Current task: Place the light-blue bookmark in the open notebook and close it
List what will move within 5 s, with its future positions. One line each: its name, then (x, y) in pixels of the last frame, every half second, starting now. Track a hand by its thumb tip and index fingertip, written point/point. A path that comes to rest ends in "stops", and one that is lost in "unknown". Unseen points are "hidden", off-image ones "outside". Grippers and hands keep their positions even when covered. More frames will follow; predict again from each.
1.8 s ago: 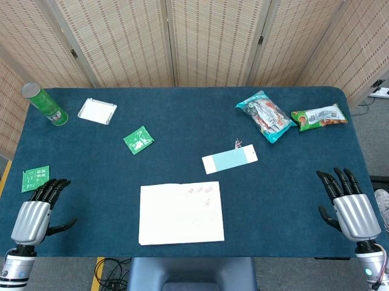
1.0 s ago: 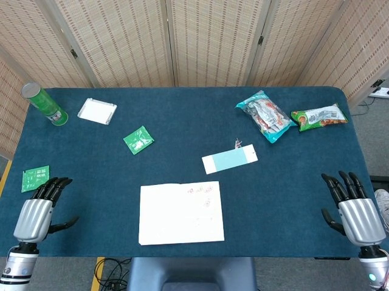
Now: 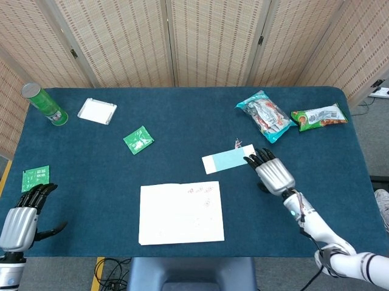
light-blue bookmark with tassel: (230, 159) (230, 159) (230, 159) (230, 159) (230, 159) (230, 159) (227, 156) (207, 170) (189, 182) (187, 194) (192, 205)
left robot hand: (67, 222)/(58, 186) (58, 226)/(47, 189) (54, 227)/(42, 191) (53, 227)/(41, 192) (53, 227)/(41, 192) (54, 228)/(41, 192) (54, 229)/(43, 192) (54, 228)/(42, 192) (53, 228)/(40, 192) stops
right robot hand: (258, 184)/(244, 158) (240, 175)/(227, 152) (233, 169)/(220, 148) (233, 165)/(221, 147) (233, 163)/(222, 149) (233, 163)/(222, 148) (231, 161)/(221, 145) (210, 172)/(197, 161) (191, 182)/(176, 175) (188, 193)/(173, 192) (193, 203)/(179, 205)

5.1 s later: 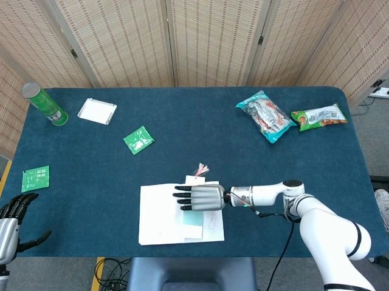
left robot hand: (51, 230)/(39, 195) (50, 231)/(36, 196) (49, 232)/(35, 196) (49, 232)/(36, 196) (49, 233)/(35, 197) (48, 233)/(35, 198) (47, 232)/(34, 196) (54, 226)/(43, 190) (65, 220)/(58, 184) (81, 221)/(82, 186) (110, 234)/(124, 201)
right robot hand: (194, 205)/(181, 208) (193, 210)/(178, 215) (189, 209)/(175, 215) (190, 210)/(176, 216) (191, 210)/(177, 215) (190, 211)/(171, 216) (184, 199)/(164, 199) (197, 185)/(178, 178) (223, 181)/(203, 170) (242, 185)/(219, 170) (263, 181)/(243, 160)

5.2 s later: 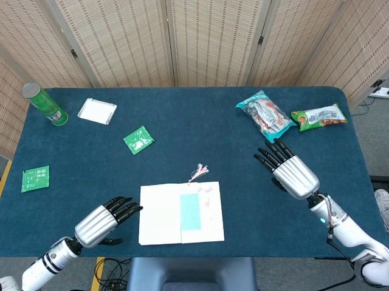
light-blue bookmark with tassel: (190, 212) (190, 212) (190, 212) (190, 212) (191, 211) (191, 210) (192, 208) (191, 204) stops
white notebook with yellow spine: (181, 213) (181, 213) (181, 213) (181, 213) (181, 212) (182, 211) (183, 208) (183, 202) (191, 202) (197, 204) (200, 207)
left robot hand: (122, 241)/(143, 208) (135, 248)/(157, 217) (143, 247)/(164, 217) (147, 247)/(167, 217) (148, 244)/(167, 215) (148, 241)/(167, 216) (147, 234)/(165, 211) (148, 222)/(162, 198) (161, 221)/(173, 200) (180, 232)/(197, 213) (187, 239)/(208, 221)
right robot hand: (272, 179)/(254, 155) (275, 176)/(258, 152) (277, 177)/(261, 153) (279, 177)/(263, 152) (280, 176)/(265, 152) (281, 176)/(265, 152) (280, 175)/(266, 151) (280, 174)/(266, 149) (283, 171)/(271, 145) (288, 167)/(276, 141) (289, 167)/(277, 141)

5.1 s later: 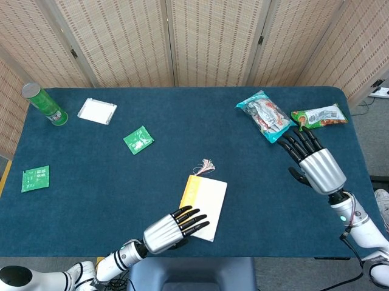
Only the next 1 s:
left robot hand: (188, 240)/(210, 222) (157, 223)/(172, 200) (110, 208)/(114, 180)
right robot hand: (289, 167)/(277, 141) (285, 177)/(271, 151) (303, 185)/(292, 157)

